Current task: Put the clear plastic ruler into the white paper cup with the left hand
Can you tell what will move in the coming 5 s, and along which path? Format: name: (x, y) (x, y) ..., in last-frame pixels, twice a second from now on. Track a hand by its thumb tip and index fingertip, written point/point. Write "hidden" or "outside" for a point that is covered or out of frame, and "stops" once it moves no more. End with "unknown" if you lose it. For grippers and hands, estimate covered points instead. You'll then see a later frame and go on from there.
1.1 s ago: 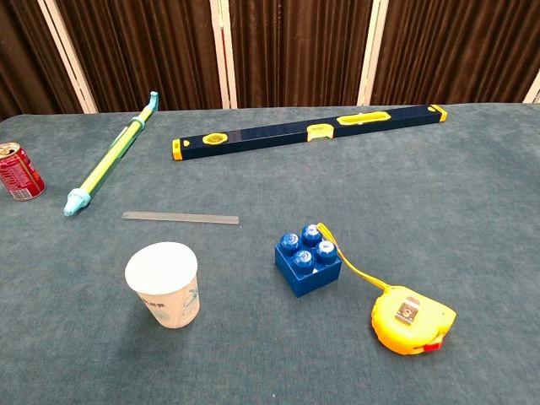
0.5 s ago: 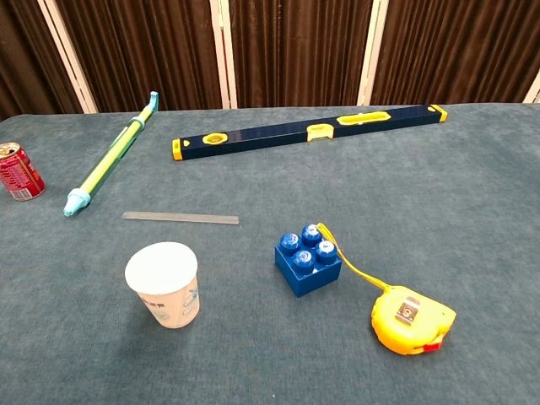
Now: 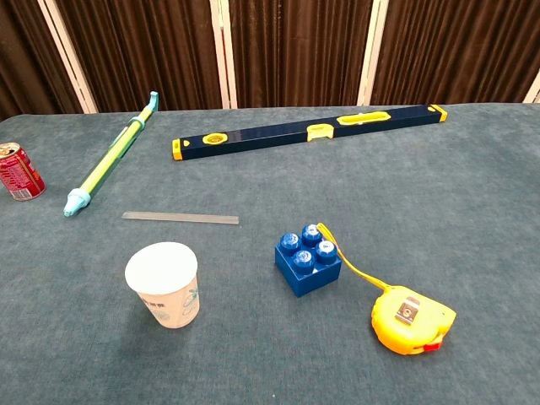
clear plastic ruler: (181, 218) (181, 218) (181, 218) (181, 218) (181, 218) (181, 217) (171, 194) (176, 145) (202, 100) (199, 93) (158, 124)
left robot hand: outside (0, 156)/(14, 116) (95, 188)/(109, 157) (169, 205)/(180, 187) (194, 227)/(200, 213) (198, 226)/(202, 214) (190, 203)/(194, 194) (192, 146)/(193, 135) (214, 93)/(213, 81) (210, 87)/(213, 74) (168, 122)/(174, 110)

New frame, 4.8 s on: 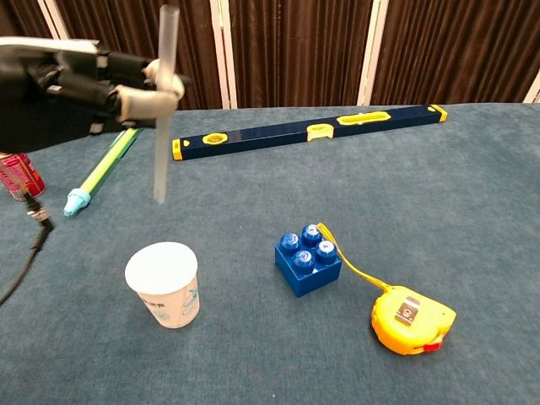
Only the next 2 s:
clear plastic ruler: (165, 105) (151, 153) (148, 202) (129, 247) (138, 246)
left robot hand: (175, 103)/(180, 89) (161, 150)/(167, 140) (155, 192)/(164, 181) (155, 204)/(179, 183) (124, 121)/(152, 96)

